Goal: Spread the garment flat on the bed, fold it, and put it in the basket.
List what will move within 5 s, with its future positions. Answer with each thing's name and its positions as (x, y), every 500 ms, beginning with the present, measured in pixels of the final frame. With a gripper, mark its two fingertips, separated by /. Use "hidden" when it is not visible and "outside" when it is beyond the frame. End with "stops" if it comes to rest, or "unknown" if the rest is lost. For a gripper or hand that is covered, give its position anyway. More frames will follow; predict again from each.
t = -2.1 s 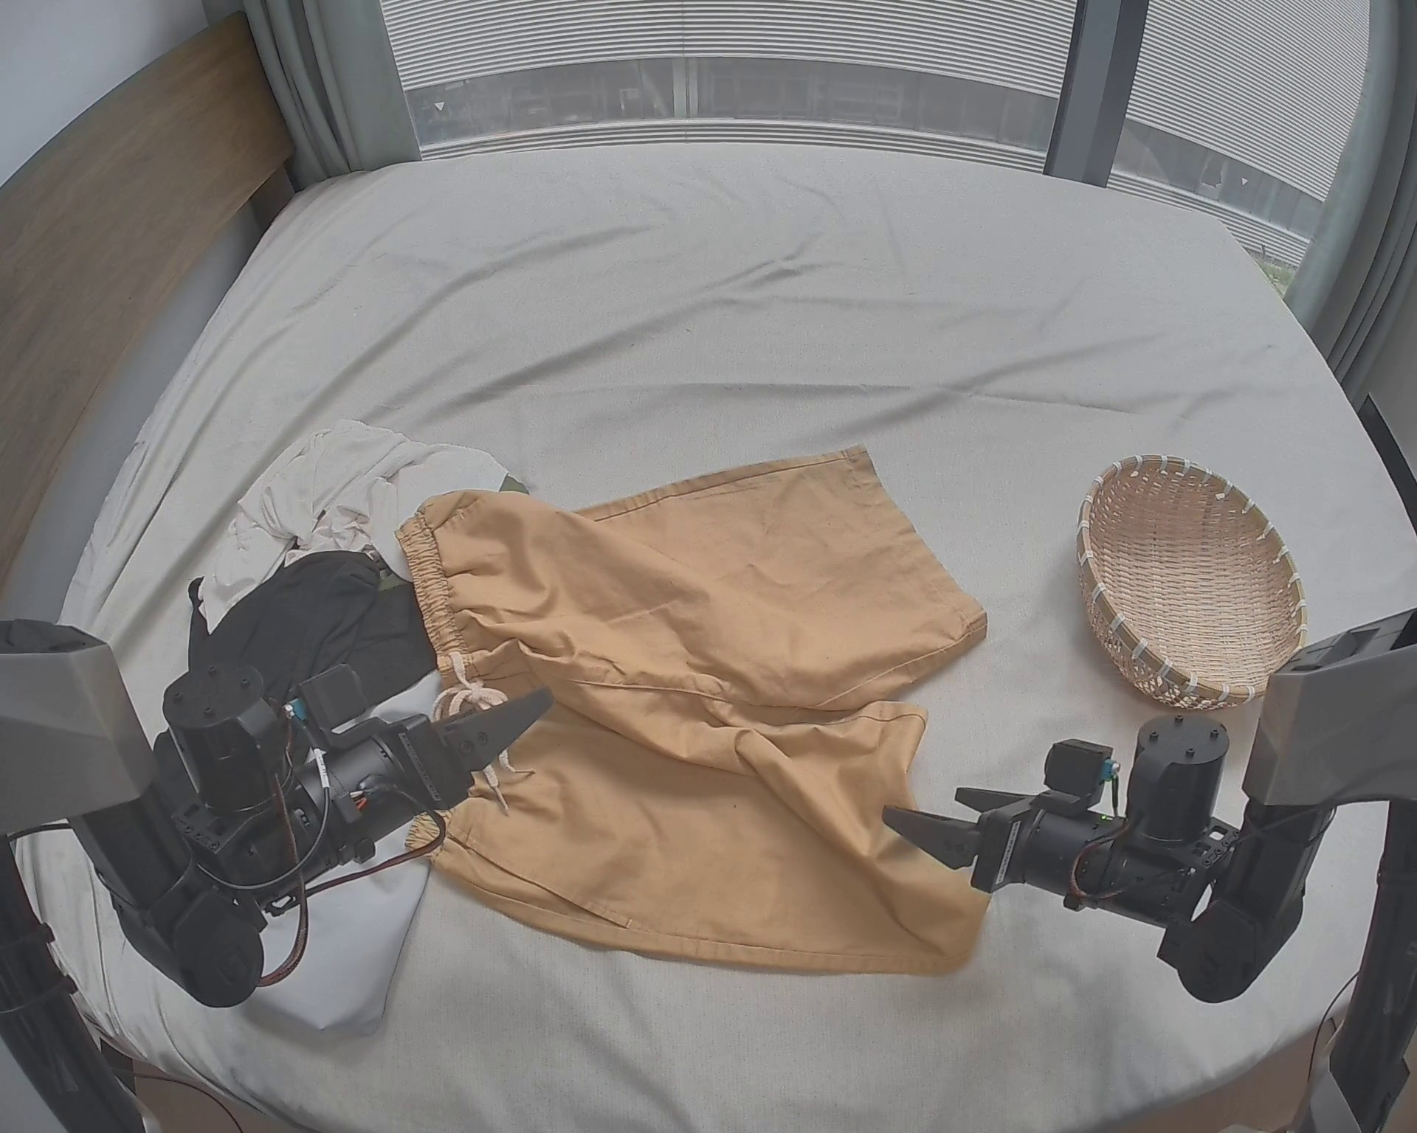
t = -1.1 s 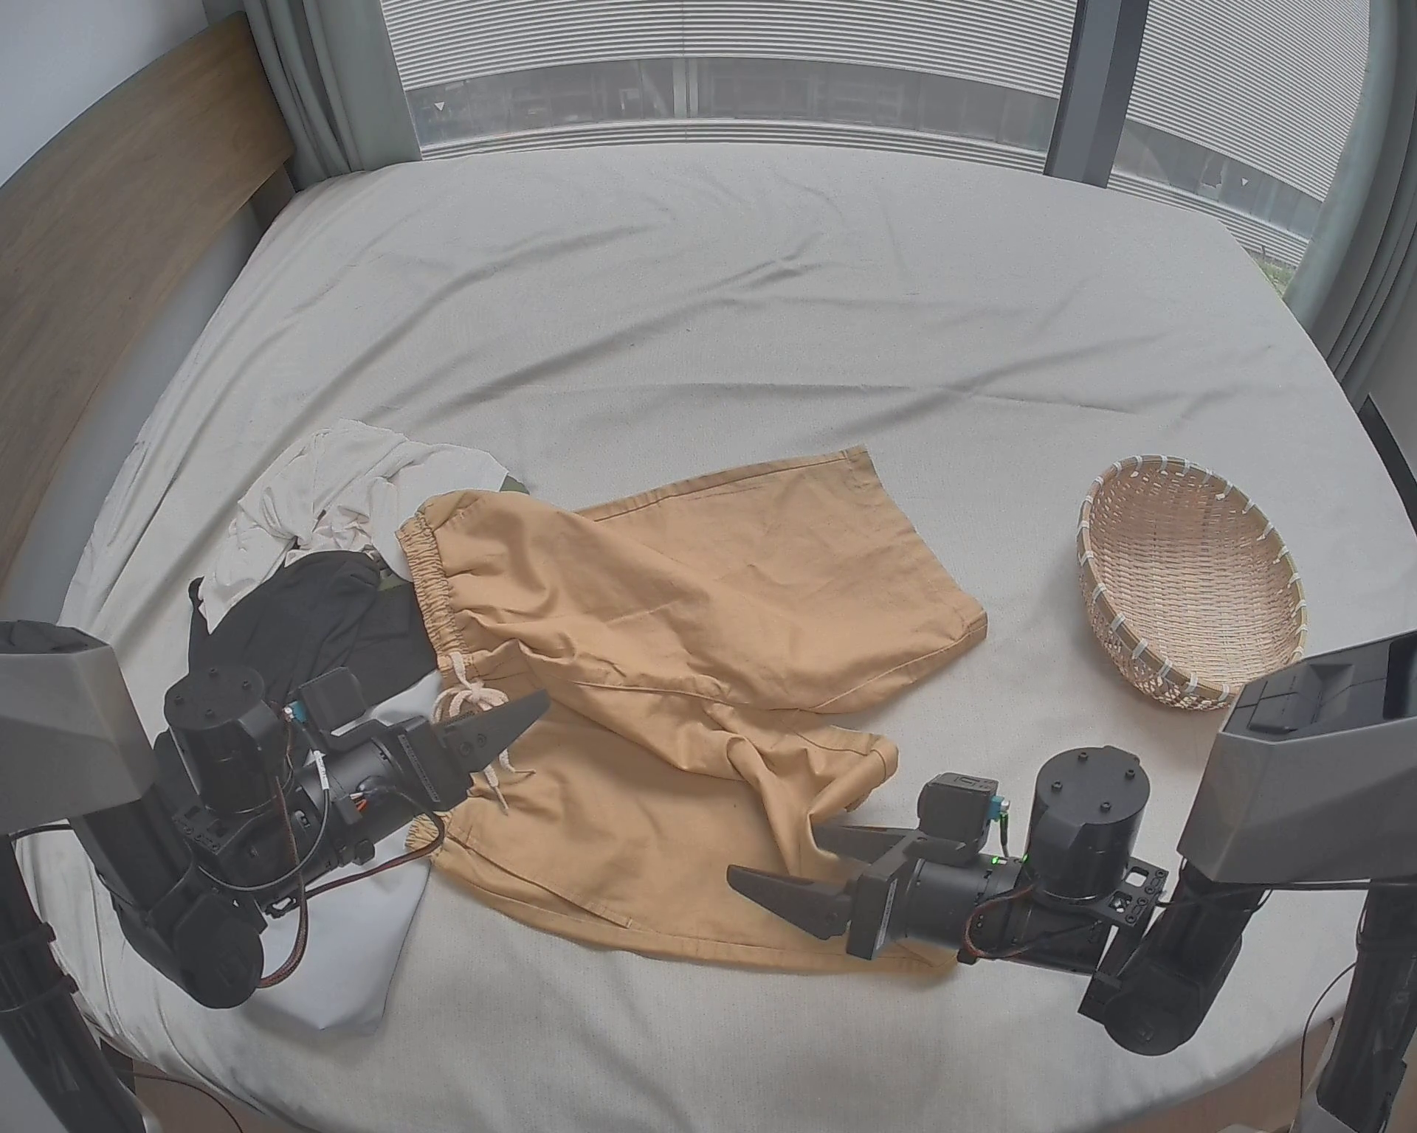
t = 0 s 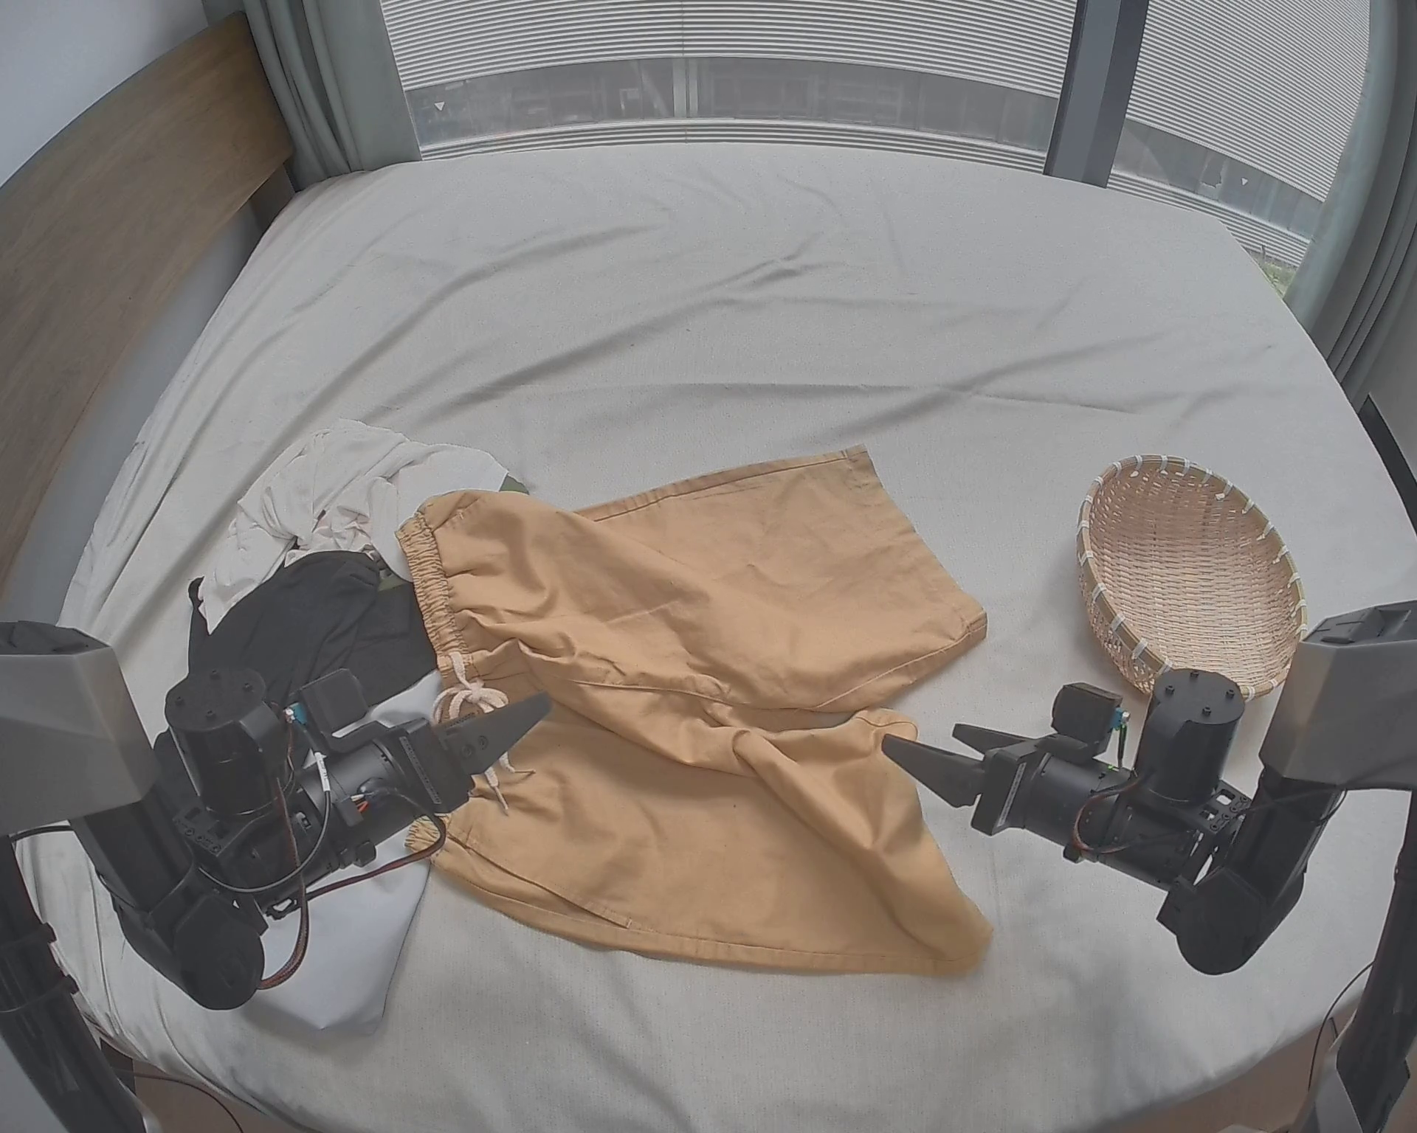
tan drawstring shorts: (693, 715) (693, 715) (693, 715) (691, 715) (696, 715) (709, 716) (722, 717) stops
robot's left gripper: (475, 717)/(545, 699) (477, 716)/(547, 698) (473, 721)/(542, 703) (473, 726)/(542, 708) (473, 726)/(542, 707) (474, 725)/(544, 707) (473, 729)/(544, 711) (445, 757)/(514, 735) (406, 823)/(475, 799) (409, 846)/(478, 823) (425, 838)/(492, 816)
robot's right gripper: (899, 734)/(969, 723) (930, 764)/(1002, 751) (857, 762)/(931, 741) (870, 752)/(883, 748) (921, 749)/(924, 748) (1021, 695)/(1025, 695) (1023, 662)/(1026, 662) (1001, 633)/(1049, 633) (947, 719)/(1025, 708) (948, 744)/(1027, 729) (950, 744)/(1029, 729)

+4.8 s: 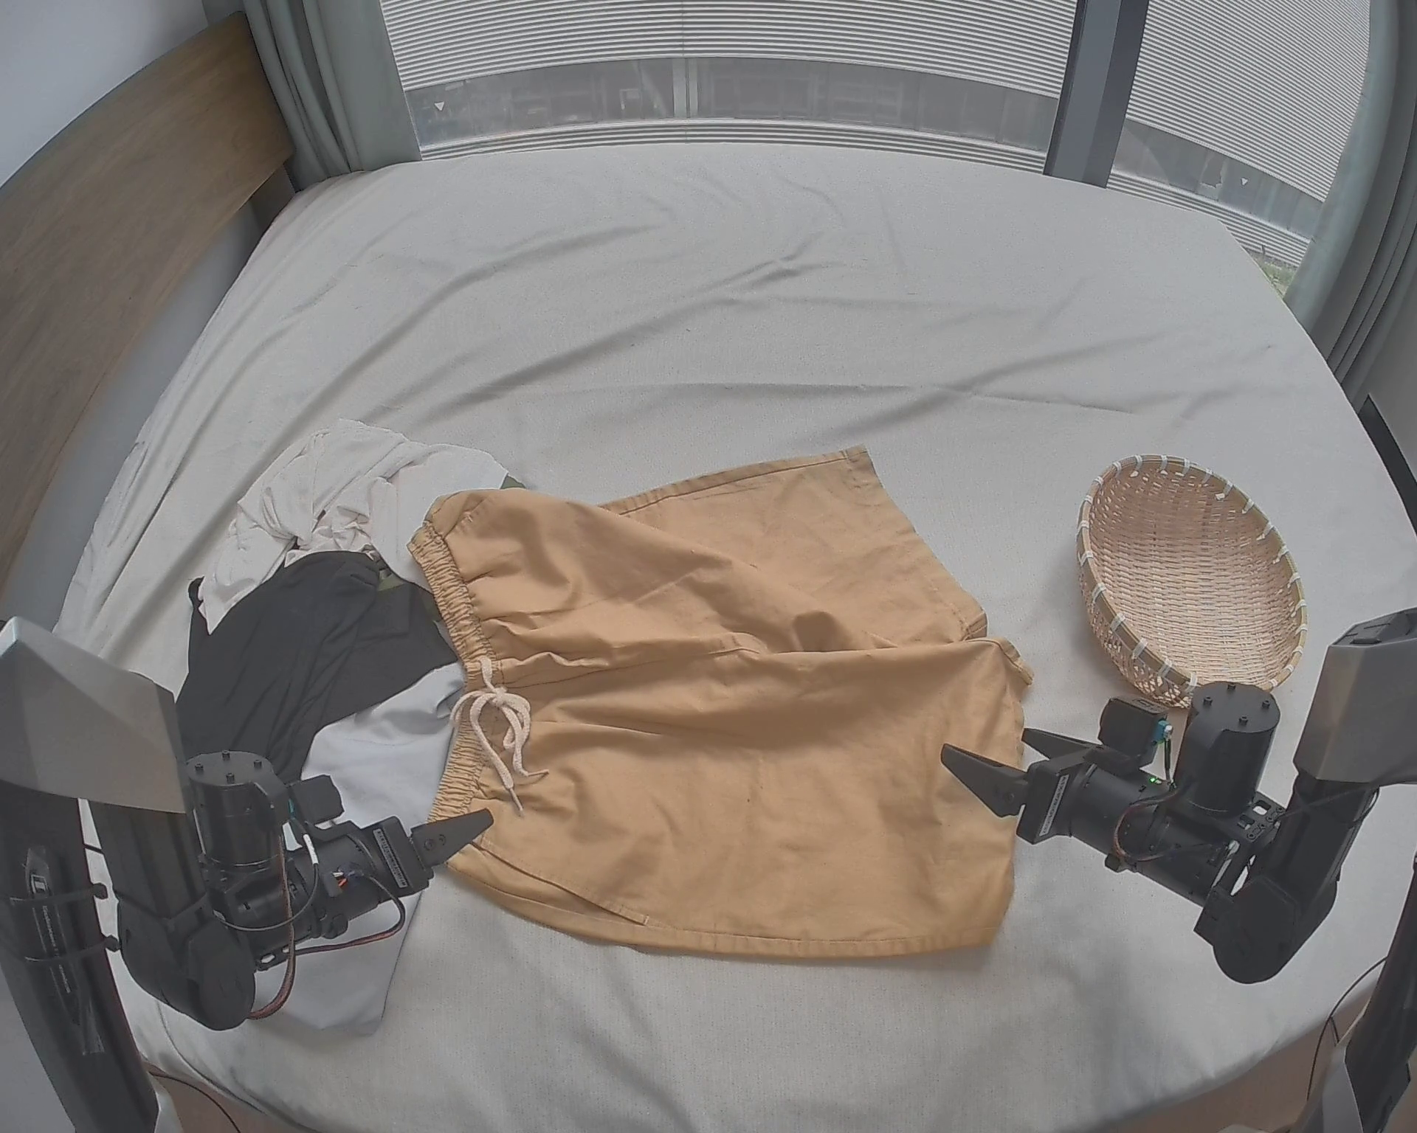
tan drawstring shorts: (726, 710) (726, 710) (722, 715) (721, 717) (720, 719) (722, 719) (722, 719) (722, 719) (722, 719) (717, 721) (715, 739)
robot's left gripper: (421, 840)/(488, 818) (449, 832)/(473, 824) (422, 799)/(427, 797) (417, 795)/(423, 792) (419, 795)/(424, 793) (422, 794)/(428, 792) (435, 807)/(440, 806) (433, 807)/(438, 805) (431, 804)/(437, 802) (419, 826)/(425, 824) (419, 904)/(425, 903)
robot's right gripper: (949, 744)/(1028, 728) (959, 758)/(1037, 742) (971, 846)/(1048, 831) (954, 935)/(1033, 912) (939, 948)/(997, 929) (984, 931)/(988, 930) (988, 936)/(1010, 930) (927, 967)/(1008, 942) (959, 952)/(964, 951) (983, 936)/(988, 935) (984, 962)/(989, 960)

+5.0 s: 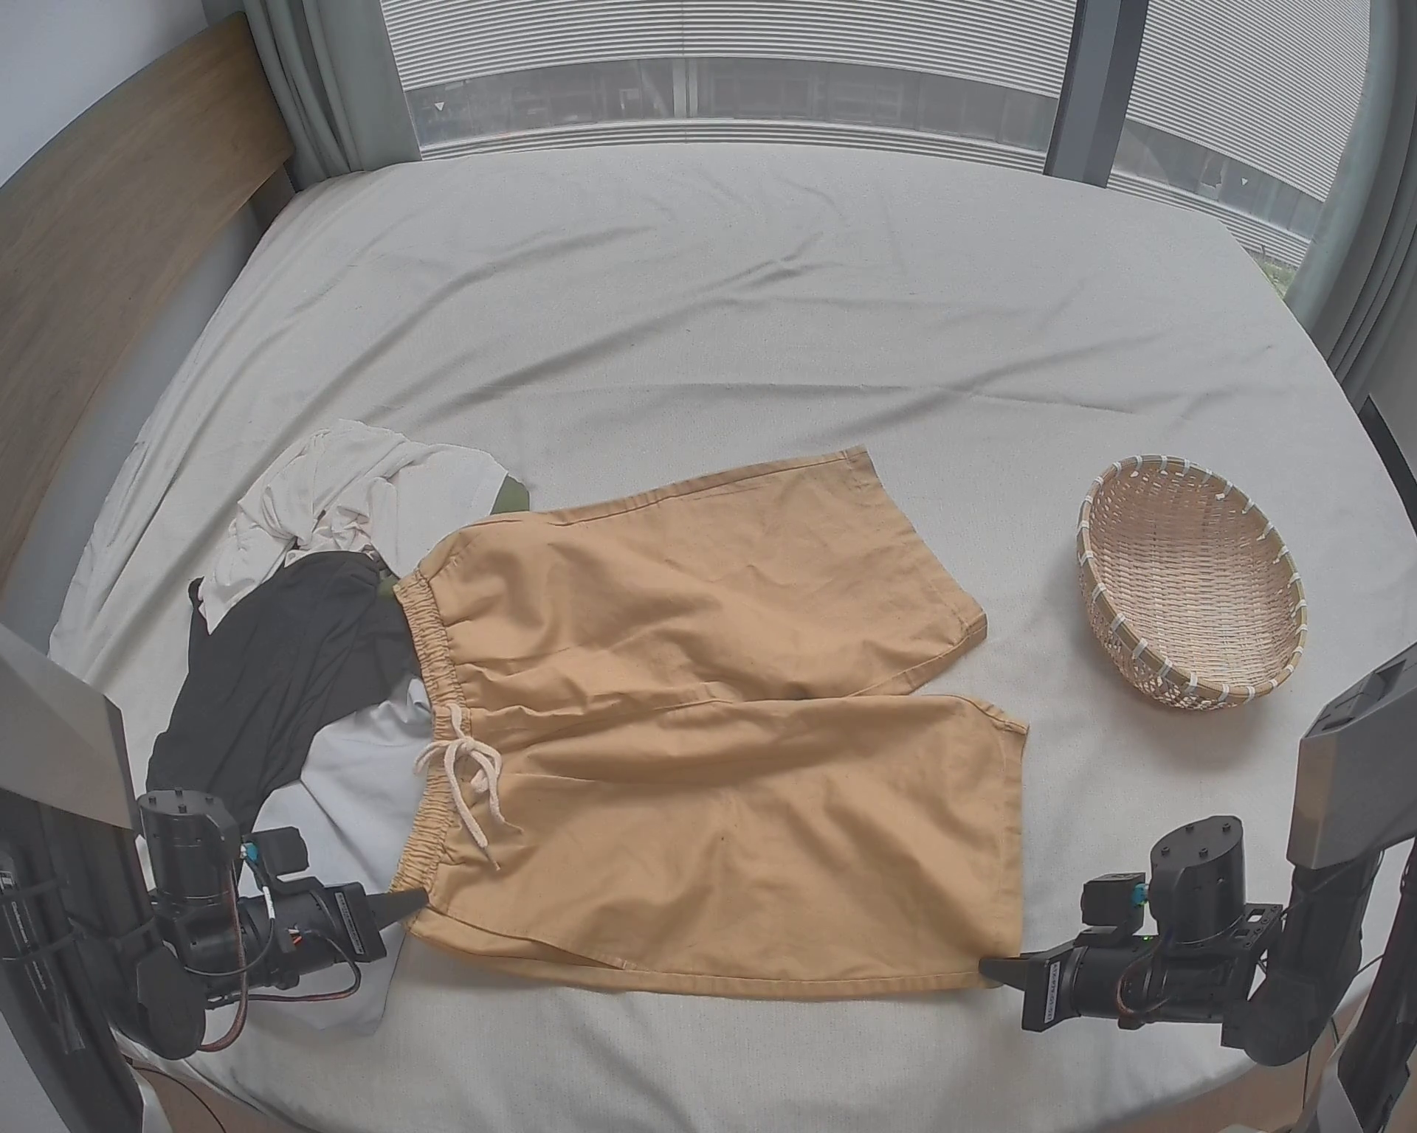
tan drawstring shorts: (715, 739) (713, 741) (692, 696) (680, 664) (681, 638) (691, 617) (691, 609) stops
robot's left gripper: (419, 904)/(425, 903) (416, 894)/(422, 895) (389, 806)/(394, 805) (366, 726)/(370, 723) (355, 687)/(359, 683) (374, 703)/(378, 699) (380, 681)/(383, 676) (383, 641)/(386, 636) (388, 627)/(391, 622) (361, 630)/(397, 562) (367, 650)/(406, 579)
robot's right gripper: (984, 962)/(989, 960) (987, 909)/(992, 908) (1012, 760)/(1016, 760) (1008, 699)/(1012, 700) (1005, 588)/(1010, 590) (1014, 493)/(1018, 496) (998, 480)/(1002, 482) (985, 470)/(990, 473) (963, 447)/(967, 450) (910, 411)/(968, 454) (924, 513)/(988, 556)

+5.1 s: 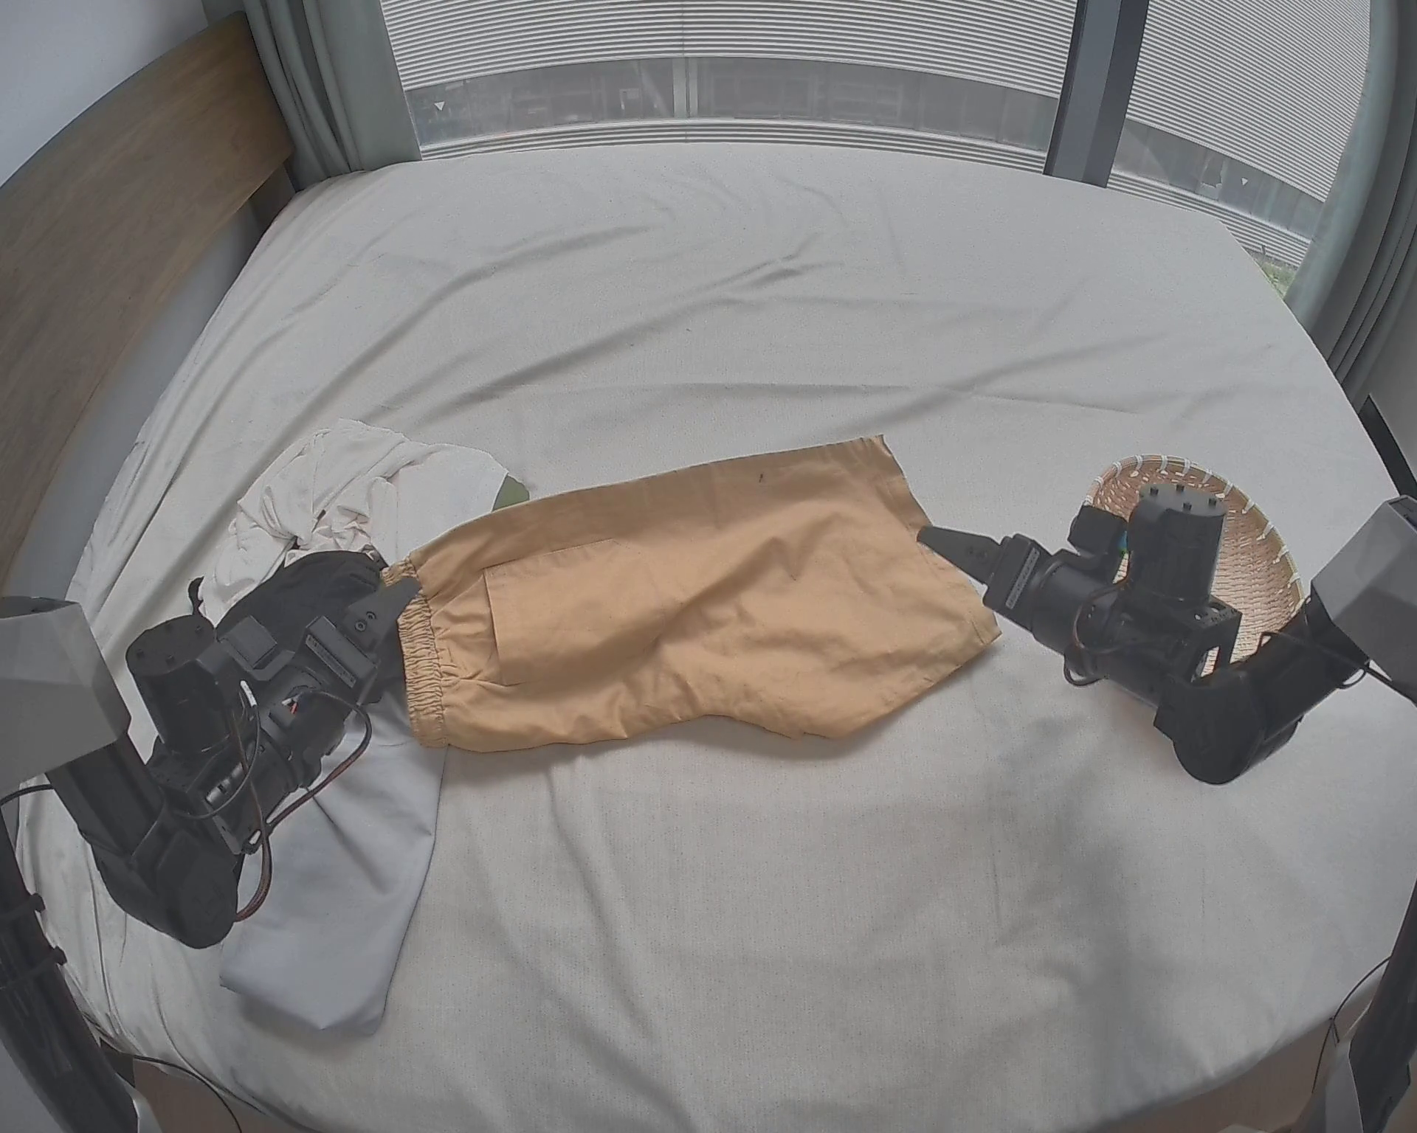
tan drawstring shorts: (697, 602) (697, 602) (697, 602) (697, 602) (701, 605) (727, 630) (775, 676) (783, 689) stops
robot's left gripper: (380, 662)/(421, 592) (408, 727)/(470, 683) (417, 741)/(480, 699) (416, 737)/(479, 696) (414, 738)/(478, 696) (412, 742)/(475, 700) (424, 764)/(488, 722) (444, 774)/(509, 734) (481, 765)/(544, 728) (511, 750)/(573, 715) (530, 721)/(538, 715)
robot's right gripper: (925, 541)/(990, 583) (899, 618)/(965, 656) (883, 651)/(952, 685) (872, 607)/(936, 651) (911, 616)/(914, 618) (959, 656)/(962, 658) (1026, 712)/(1029, 714) (998, 720)/(1069, 748) (978, 699)/(1045, 717) (970, 675)/(1035, 693) (967, 681)/(1032, 698)

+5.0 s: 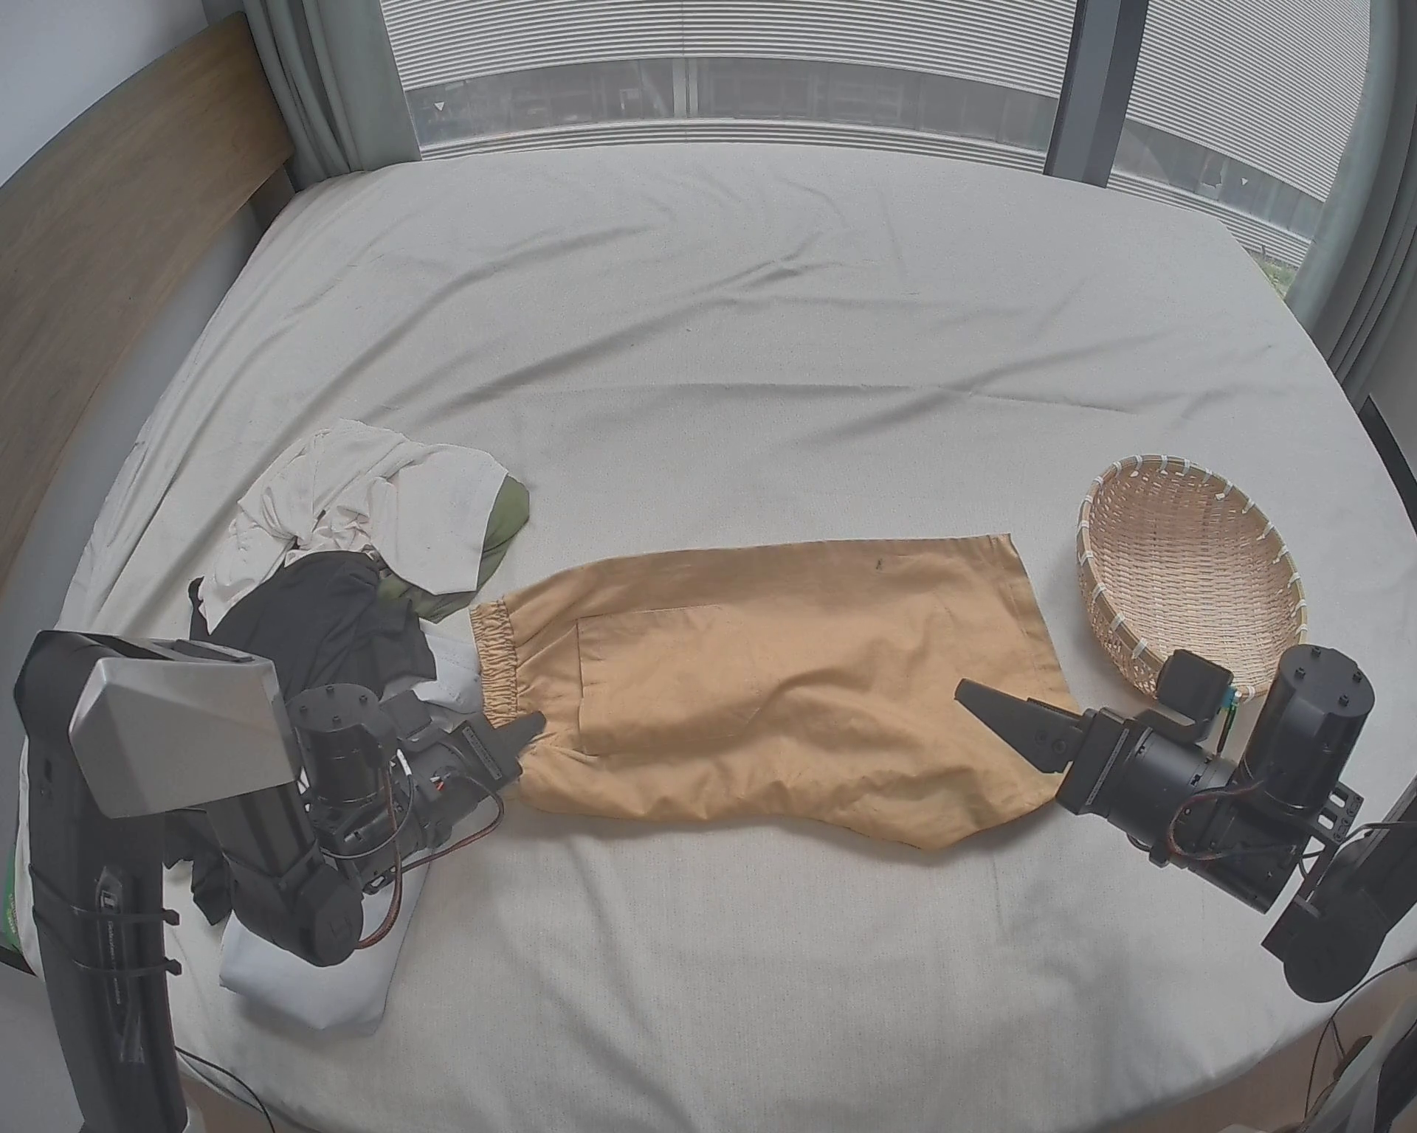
tan drawstring shorts: (779, 690) (729, 714) (706, 726) (758, 721) (797, 721) (826, 724) (837, 728) (843, 731) stops
robot's left gripper: (530, 721)/(538, 715) (444, 746)/(452, 740) (451, 731)/(459, 726) (597, 652)/(606, 648) (750, 664)/(761, 661) (821, 677)/(832, 675) (818, 686)/(874, 678) (775, 709)/(867, 703) (624, 728)/(713, 721) (432, 738)/(513, 736) (399, 768)/(482, 775)
robot's right gripper: (967, 681)/(1032, 698) (962, 693)/(1028, 710) (959, 697)/(1025, 714) (1014, 674)/(1070, 702) (1053, 676)/(1103, 714) (1056, 677)/(1104, 716) (1056, 675)/(1104, 715) (1054, 686)/(1103, 725) (1028, 708)/(1079, 742) (986, 738)/(1043, 764) (955, 816)/(1023, 834)

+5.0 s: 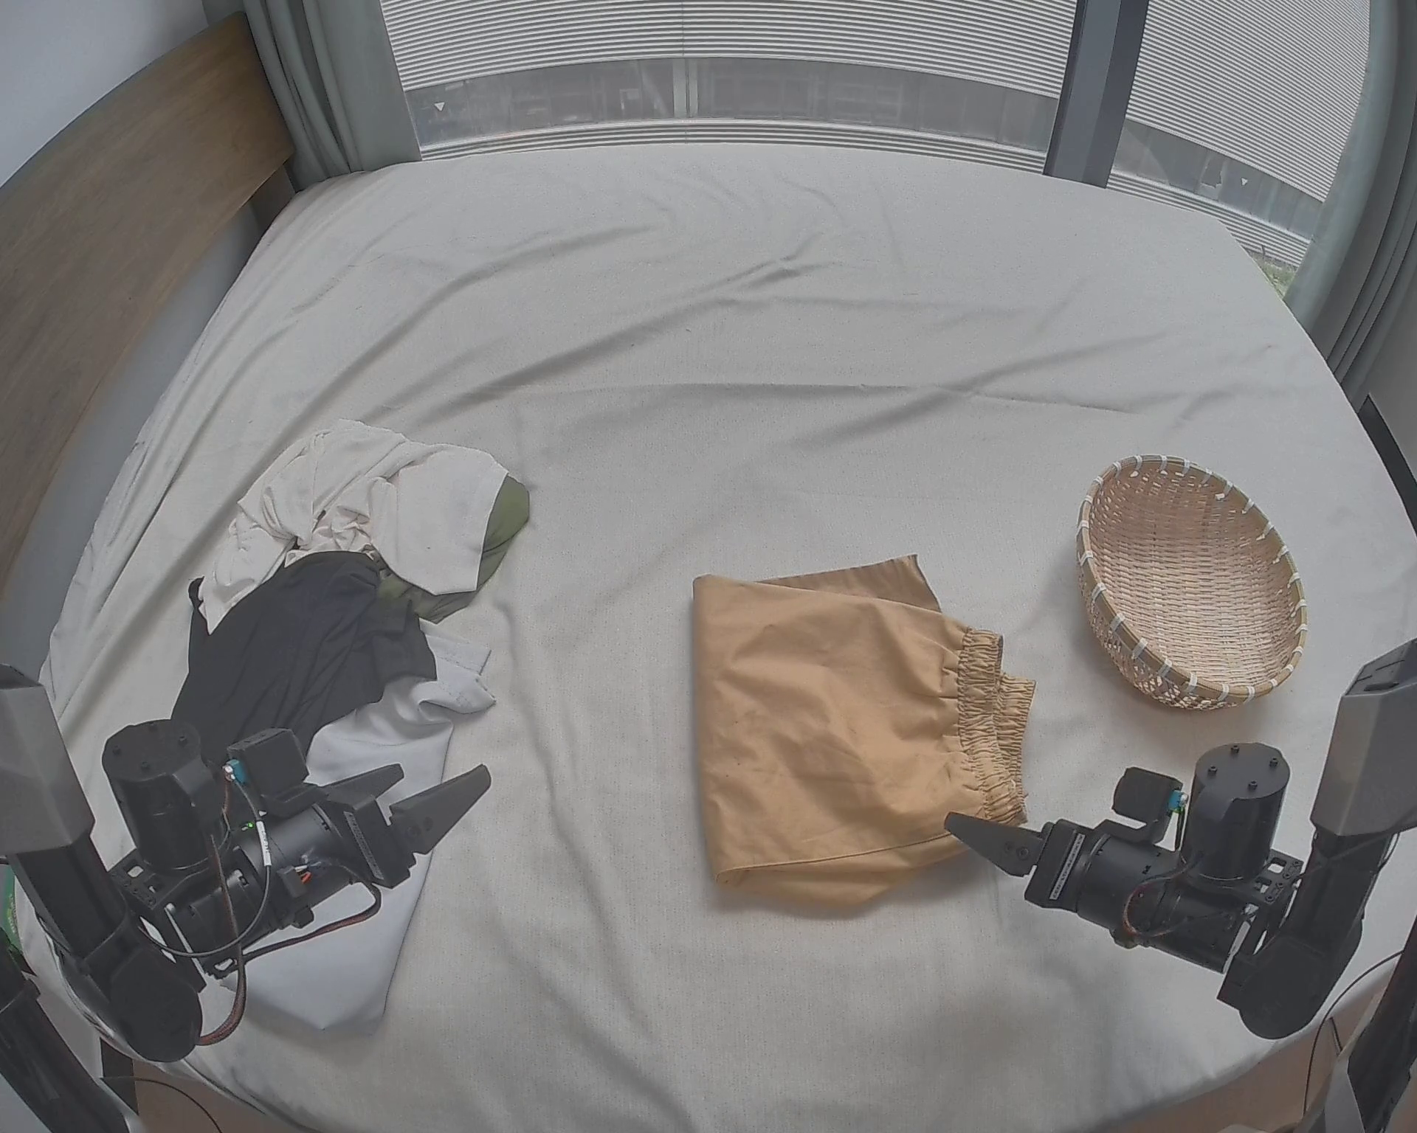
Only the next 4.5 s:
tan drawstring shorts: (852, 732) (852, 732) (847, 731) (841, 730) (835, 728) (841, 700) (878, 628) (959, 537) (1073, 502) (1186, 467)
robot's left gripper: (399, 768)/(482, 775) (397, 777)/(481, 784) (395, 788)/(478, 795) (387, 785)/(469, 789) (384, 785)/(467, 792) (382, 779)/(467, 788) (382, 779)/(467, 788) (383, 787)/(467, 795) (386, 791)/(470, 799) (388, 800)/(472, 810)
robot's right gripper: (955, 816)/(1023, 834) (944, 813)/(1013, 836) (922, 768)/(991, 794) (942, 773)/(955, 778) (892, 726)/(905, 729) (891, 629)/(902, 632) (928, 545)/(938, 550) (1049, 435)/(1057, 444) (1190, 365)/(1196, 376) (1263, 397)/(1271, 407)

